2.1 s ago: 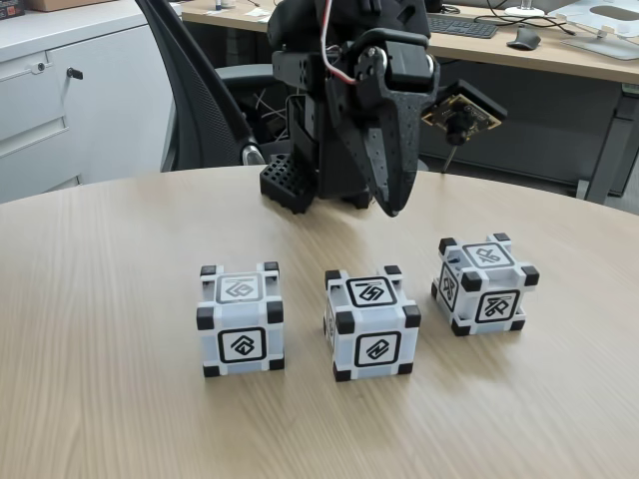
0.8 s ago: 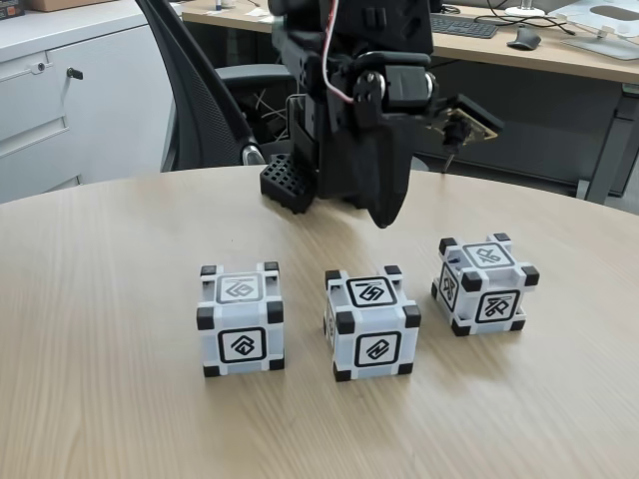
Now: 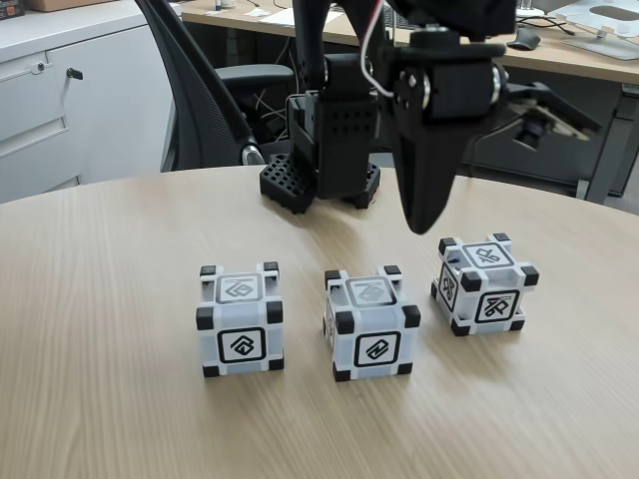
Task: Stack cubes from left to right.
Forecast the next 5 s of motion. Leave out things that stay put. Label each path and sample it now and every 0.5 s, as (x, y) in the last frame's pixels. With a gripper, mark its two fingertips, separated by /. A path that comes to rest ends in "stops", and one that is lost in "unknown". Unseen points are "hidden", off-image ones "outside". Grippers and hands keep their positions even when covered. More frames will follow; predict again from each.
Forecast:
white cube with crossed loop symbol: (484, 283) (484, 283) (484, 283) (484, 283) (484, 283) (483, 279) (481, 277) (488, 267) (496, 255) (480, 239) (435, 216)
gripper: (420, 233)/(420, 233) (428, 252)/(428, 252) (504, 228)/(509, 232) (507, 225)/(559, 263) (469, 204)/(522, 263) (451, 220)/(495, 295) (448, 223)/(491, 304) (434, 254)/(456, 322) (436, 262)/(456, 312) (481, 235)/(522, 269) (423, 227)/(459, 253)

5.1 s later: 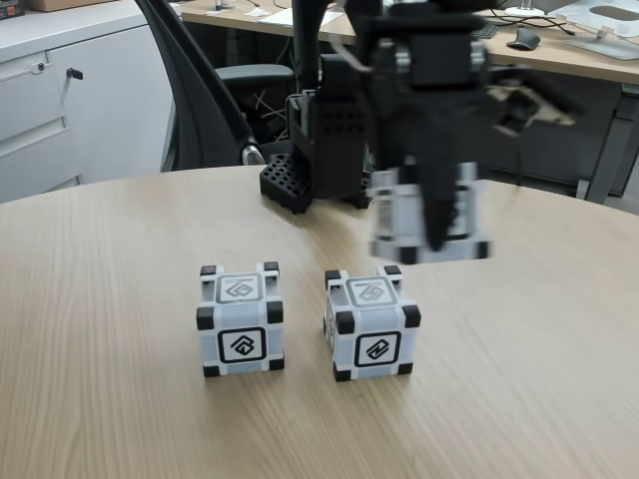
white cube with chevron symbol: (241, 318) (241, 318) (241, 318) (241, 314) (242, 309) (247, 318) (255, 325) stops
white cube with paperclip symbol: (370, 322) (370, 322) (370, 322) (370, 322) (370, 322) (370, 322) (370, 322) (370, 322) (370, 319) (366, 300) (361, 281)
white cube with crossed loop symbol: (429, 213) (311, 223) (240, 236) (239, 247) (240, 249) (247, 259) (259, 267) stops
gripper: (406, 229)/(437, 256) (255, 225)/(244, 253) (240, 246)/(224, 285) (237, 257)/(225, 300) (245, 259)/(238, 326) (248, 258)/(240, 331) (304, 249)/(322, 317) (367, 240)/(416, 303) (366, 245)/(409, 326) (356, 268)/(383, 369) (351, 278)/(360, 337)

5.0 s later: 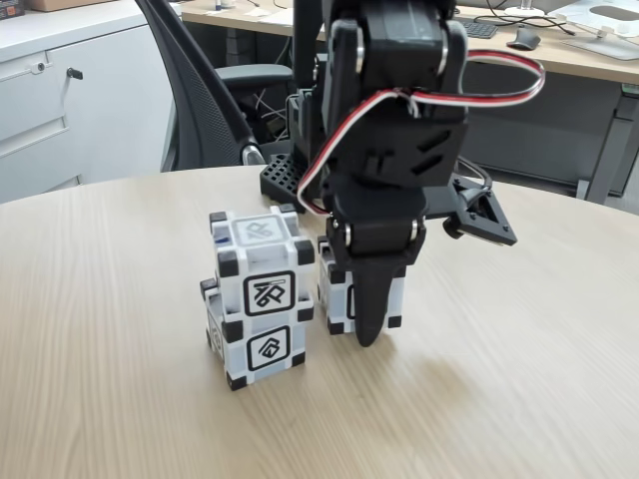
white cube with paperclip symbol: (361, 281) (371, 250) (389, 150) (344, 128) (273, 123) (241, 136) (240, 148) (241, 162) (243, 184) (243, 197) (242, 197)
gripper: (351, 278)/(360, 337) (359, 266)/(374, 319) (373, 203)/(402, 220) (335, 187)/(365, 195) (260, 181)/(271, 190) (235, 200)/(233, 223) (234, 204)/(233, 230) (237, 206)/(245, 243) (237, 202)/(259, 247) (237, 198)/(270, 249) (274, 171)/(335, 189)

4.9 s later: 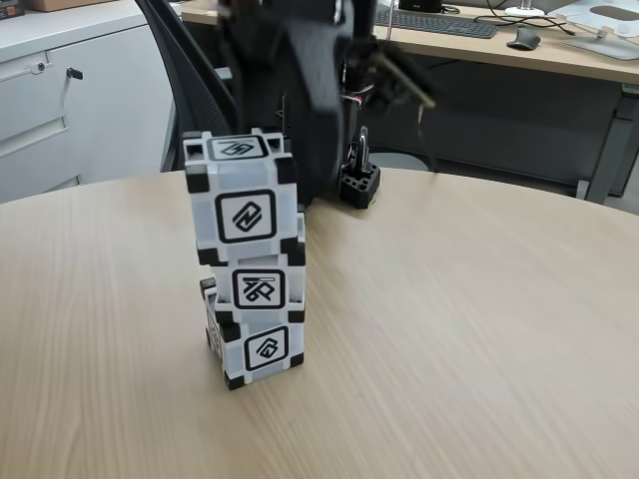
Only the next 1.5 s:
gripper: (260, 189)/(308, 227) (297, 143)/(304, 141) stops

